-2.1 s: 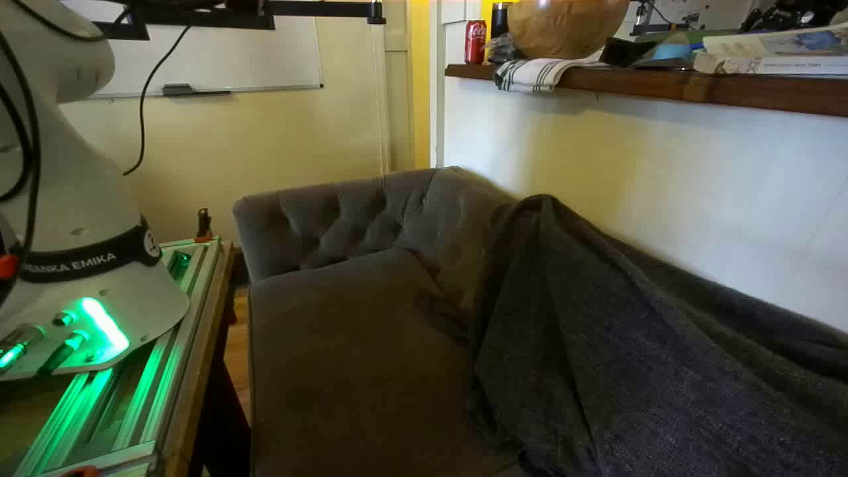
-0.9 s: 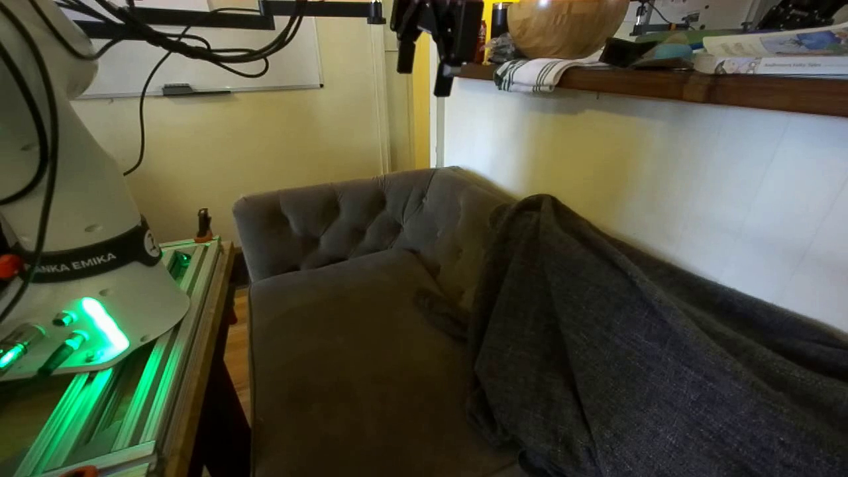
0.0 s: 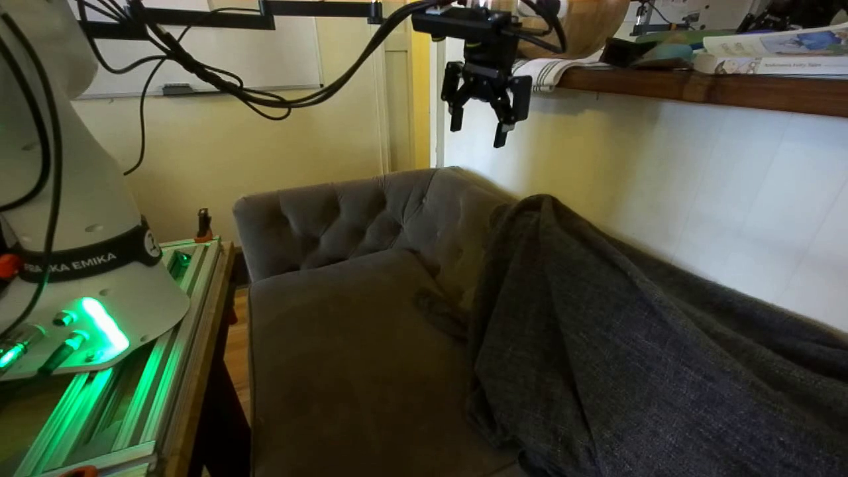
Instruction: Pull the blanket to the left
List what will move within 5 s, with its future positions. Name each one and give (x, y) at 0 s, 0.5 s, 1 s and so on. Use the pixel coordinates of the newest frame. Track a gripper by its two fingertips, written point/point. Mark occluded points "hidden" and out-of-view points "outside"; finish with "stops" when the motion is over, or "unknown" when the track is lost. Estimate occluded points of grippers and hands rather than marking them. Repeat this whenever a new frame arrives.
gripper: (499, 147)/(459, 133) (472, 175)/(437, 166) (460, 215)/(425, 208) (461, 216)/(428, 210) (465, 237)/(435, 232) (477, 253)/(448, 247) (480, 254)/(451, 249) (490, 265)/(461, 260) (509, 270)/(484, 266) (503, 268)/(493, 266) (497, 262)/(495, 261)

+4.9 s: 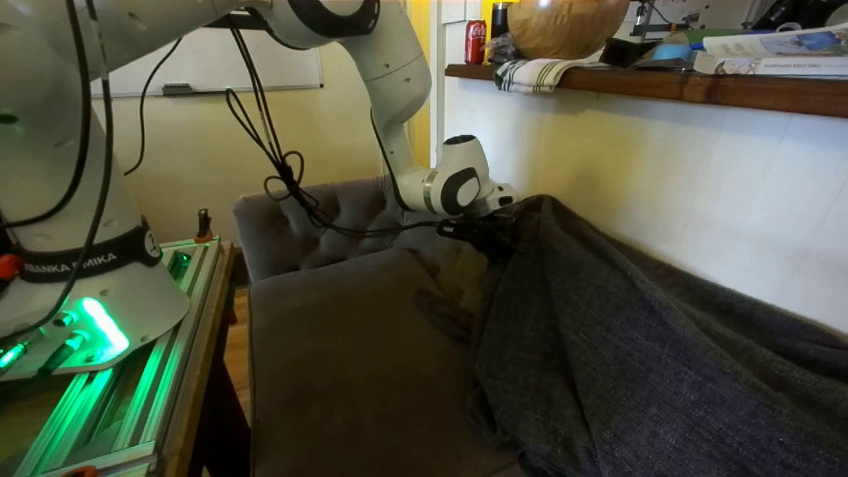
dark gray blanket: (633, 360) (635, 356) (636, 350) (631, 342) (626, 339) (624, 341) (623, 342) stops
gripper: (497, 263)/(494, 263) (500, 229)/(497, 229) (511, 140)/(508, 141) (494, 118)/(492, 119) (483, 122)/(480, 123) (475, 124)/(473, 125) (471, 127)/(466, 130) (488, 165)/(469, 173) (495, 180)/(468, 183) (509, 170)/(481, 168) (487, 161)/(461, 157)

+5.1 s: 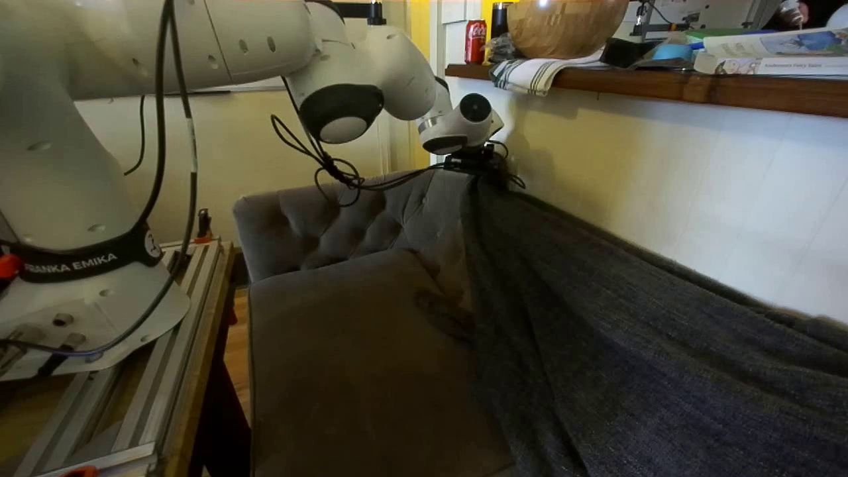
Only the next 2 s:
gripper: (482, 159)/(456, 155) (460, 180)/(435, 171) (432, 198)/(411, 180) (393, 212)/(380, 189) (351, 226)/(347, 202)

